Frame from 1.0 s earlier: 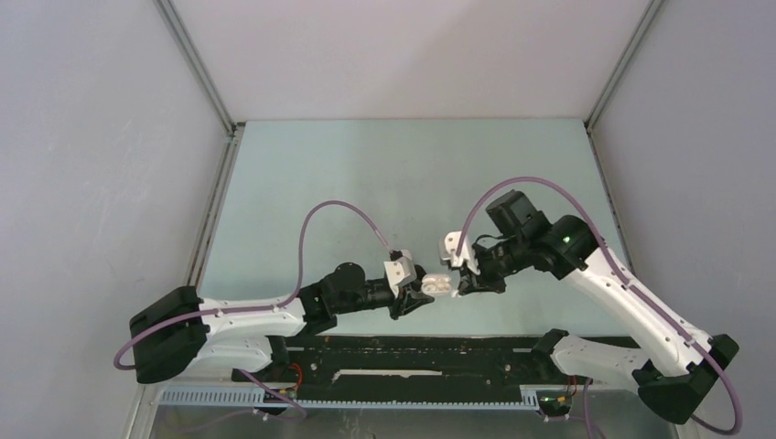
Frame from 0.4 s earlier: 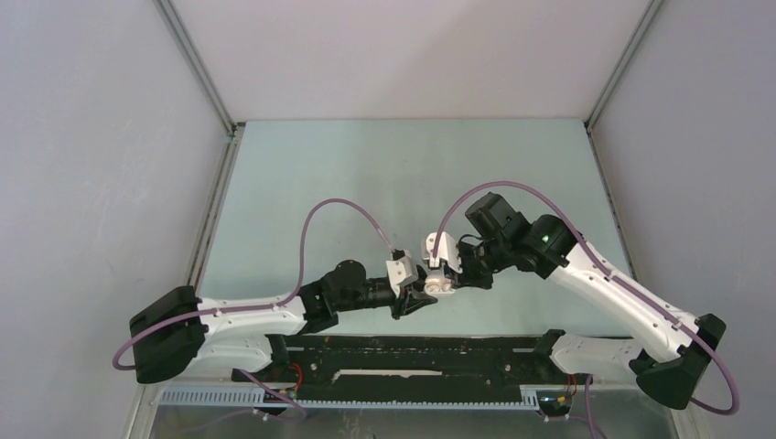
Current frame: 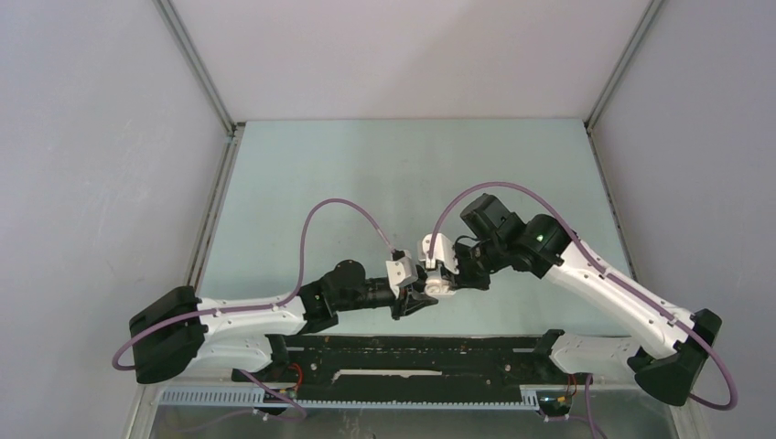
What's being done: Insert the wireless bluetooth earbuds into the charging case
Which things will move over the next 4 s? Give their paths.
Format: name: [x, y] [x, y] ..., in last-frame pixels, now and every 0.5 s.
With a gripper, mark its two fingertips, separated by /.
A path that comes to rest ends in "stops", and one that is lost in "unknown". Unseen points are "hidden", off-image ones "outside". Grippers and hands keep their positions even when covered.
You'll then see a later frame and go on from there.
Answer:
white charging case: [439, 286] [441, 286] [440, 288] [445, 292] [468, 279] [480, 269] [465, 267] [447, 265] [443, 264]
robot's left gripper: [436, 292]/[438, 299] [437, 292]/[439, 299] [438, 295]/[439, 301] [442, 291]/[444, 297] [474, 285]/[478, 289] [472, 276]/[477, 277] [465, 278]/[470, 278] [418, 264]/[435, 270] [379, 227]/[398, 235]
robot's right gripper: [450, 286]/[450, 286] [454, 294]/[452, 285] [458, 288]/[457, 265] [460, 306]/[458, 281] [512, 244]/[533, 235] [515, 243]/[539, 235] [512, 245]/[536, 236] [504, 249]/[528, 238] [505, 238]/[534, 225]

